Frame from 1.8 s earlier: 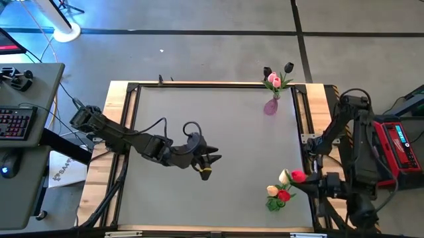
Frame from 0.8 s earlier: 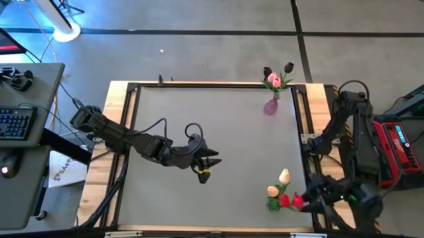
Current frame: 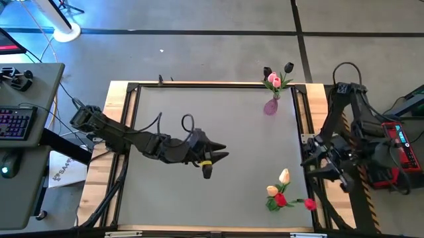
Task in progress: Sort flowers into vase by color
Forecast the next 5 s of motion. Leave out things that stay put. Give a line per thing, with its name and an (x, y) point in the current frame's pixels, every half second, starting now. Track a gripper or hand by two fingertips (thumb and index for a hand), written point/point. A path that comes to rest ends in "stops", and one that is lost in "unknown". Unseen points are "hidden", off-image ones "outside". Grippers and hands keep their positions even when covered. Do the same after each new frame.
red tulip with green stem: (300, 203) (293, 183) (297, 184) stops
robot's left gripper: (226, 147)/(229, 153) (230, 130)/(232, 136) (227, 94)/(229, 100) (216, 86)/(216, 87) (214, 99)/(214, 99) (222, 108)/(222, 108) (207, 102)/(207, 103) (205, 103)/(205, 103) (203, 121)/(203, 121) (204, 131)/(204, 131) (184, 126)/(184, 126)
robot's right gripper: (305, 173)/(301, 166) (272, 152)/(271, 143) (266, 106)/(266, 104) (260, 102)/(260, 102) (272, 107)/(272, 107) (265, 107)/(265, 107) (277, 109)/(277, 109) (277, 114)/(277, 114) (277, 119)/(277, 119) (276, 117)/(276, 117) (281, 117)/(281, 117)

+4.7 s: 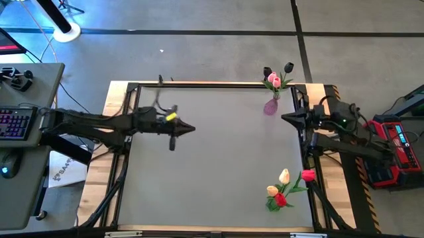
robot's left gripper: (197, 129)/(197, 129) (182, 126)/(182, 126) (174, 122)/(174, 122) (173, 125)/(173, 125) (166, 117)/(166, 117) (165, 120)/(165, 120) (163, 115)/(163, 115) (165, 119)/(165, 119) (169, 125)/(169, 125) (168, 123)/(168, 123) (171, 133)/(171, 133)
robot's right gripper: (280, 116)/(280, 116) (279, 116)/(279, 116) (287, 116)/(287, 116) (277, 118)/(277, 118) (276, 123)/(276, 123) (278, 119)/(278, 119) (278, 118)/(278, 118) (274, 120)/(274, 120) (271, 120)/(271, 120) stops

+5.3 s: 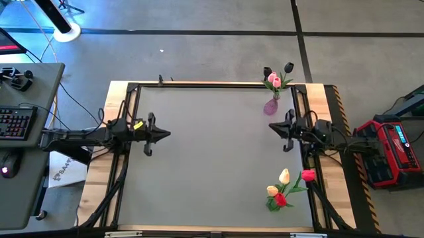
robot's right gripper: (269, 124)/(269, 124) (268, 129)/(268, 129) (266, 131)/(266, 131) (266, 131)/(266, 131) (267, 135)/(267, 135) stops

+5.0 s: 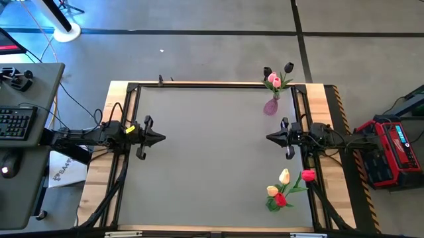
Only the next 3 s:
human hand: outside outside outside (0, 179)/(6, 170) (1, 166)/(16, 156) (0, 163)/(13, 152) (0, 162)/(11, 150)

